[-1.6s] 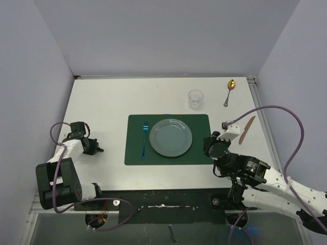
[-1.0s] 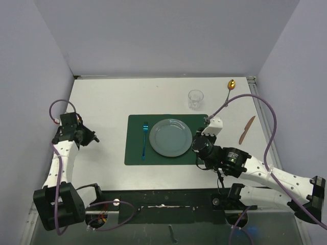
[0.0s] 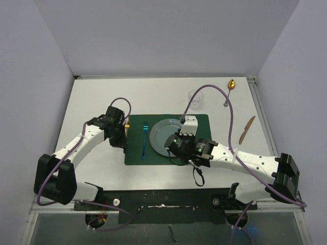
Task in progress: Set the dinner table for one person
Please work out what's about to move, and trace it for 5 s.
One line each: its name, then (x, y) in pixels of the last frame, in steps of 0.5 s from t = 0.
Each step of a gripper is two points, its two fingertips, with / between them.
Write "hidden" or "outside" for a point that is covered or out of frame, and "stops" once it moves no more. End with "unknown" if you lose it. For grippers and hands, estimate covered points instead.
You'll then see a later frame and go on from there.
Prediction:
gold fork with dark green handle: (126, 134) (131, 138) (136, 141) stops
robot's left gripper: (125, 147)/(126, 147) (134, 148)/(135, 148) (135, 151)/(136, 151) (134, 149)/(135, 149) (135, 150)/(136, 149) (135, 152)/(136, 152) (134, 152)/(136, 152) (133, 153)/(137, 152) (131, 143)/(134, 143) (129, 122)/(131, 122) (135, 120)/(136, 120)
robot's right gripper: (180, 142)/(182, 142) (180, 144)/(183, 144) (180, 144)/(183, 144) (181, 144)/(183, 144) (181, 144)/(184, 144) (183, 143)/(185, 144) (183, 143)/(185, 144) (183, 143)/(185, 144) (185, 142)/(187, 143) (211, 135)/(213, 135) (231, 117)/(234, 118)

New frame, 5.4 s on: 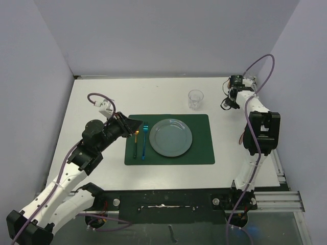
gold spoon with ornate handle: (229, 92) (229, 92) (229, 92) (229, 92) (227, 91) (224, 92) (220, 99) (219, 112) (218, 116) stops
robot's left gripper: (140, 121)/(142, 121) (154, 130)/(156, 130) (156, 129)/(158, 130) (156, 128)/(158, 129) (154, 129)/(156, 129) (151, 127)/(154, 128) (151, 130)/(154, 130) (152, 131)/(154, 131) (154, 131)/(156, 131) (151, 130)/(153, 131) (148, 130)/(150, 131)
robot's right gripper: (231, 106)/(233, 107) (231, 99)/(235, 101) (230, 96)/(235, 99) (228, 95)/(233, 98) (225, 92)/(227, 93) (221, 92)/(222, 92) (221, 100)/(222, 100) (219, 111)/(220, 112) (219, 116)/(220, 116) stops

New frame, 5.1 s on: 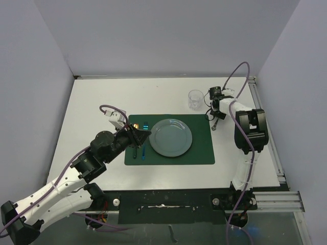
gold spoon with ornate handle: (219, 116) (219, 115) (220, 116) (217, 121) (210, 125) (203, 133) (197, 142) (196, 144) (197, 142) (196, 139) (196, 137)
robot's right gripper: (218, 116)/(222, 118) (220, 116)/(221, 116) (220, 116)/(221, 117) (217, 121)/(219, 122) (210, 123)/(211, 124) (202, 133)/(203, 133) (195, 140)/(197, 140) (195, 142)/(196, 142) (196, 138)/(198, 138) stops

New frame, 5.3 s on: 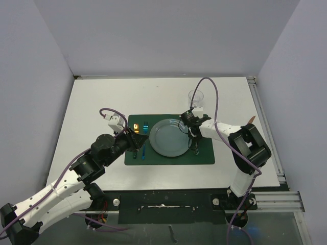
robot's right gripper: (196, 135)/(198, 135) (196, 135)/(198, 135) (195, 135)/(199, 135) (198, 123)/(201, 123) (238, 125)/(241, 126) (250, 133)/(253, 135) (243, 138)/(247, 141) (242, 132)/(246, 135) (244, 131)/(249, 134) (247, 128)/(248, 129) (245, 126)/(247, 127)

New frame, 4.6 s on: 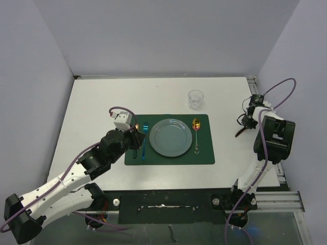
copper knife: (247, 126) (246, 126) (230, 133) (219, 132) (211, 134) (205, 137) stops
robot's right gripper: (246, 127)/(248, 128) (244, 126)/(246, 128) (227, 132)/(230, 133) (218, 131)/(220, 132) (210, 134)/(213, 134) (204, 137)/(206, 137) (203, 139)/(204, 139) (199, 137)/(203, 137) (198, 138)/(202, 137) (200, 140)/(204, 139) (201, 140)/(203, 139)

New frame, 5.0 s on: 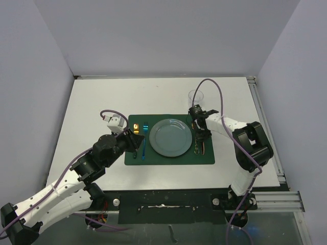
robot's right gripper: (201, 140)/(203, 139) (201, 140)/(204, 139) (201, 140)/(204, 139) (201, 140)/(205, 139) (201, 140)/(205, 139) (201, 140)/(205, 139) (202, 140)/(205, 140) (202, 140)/(205, 140) (204, 141)/(210, 140) (207, 142)/(213, 142) (205, 146)/(211, 146)

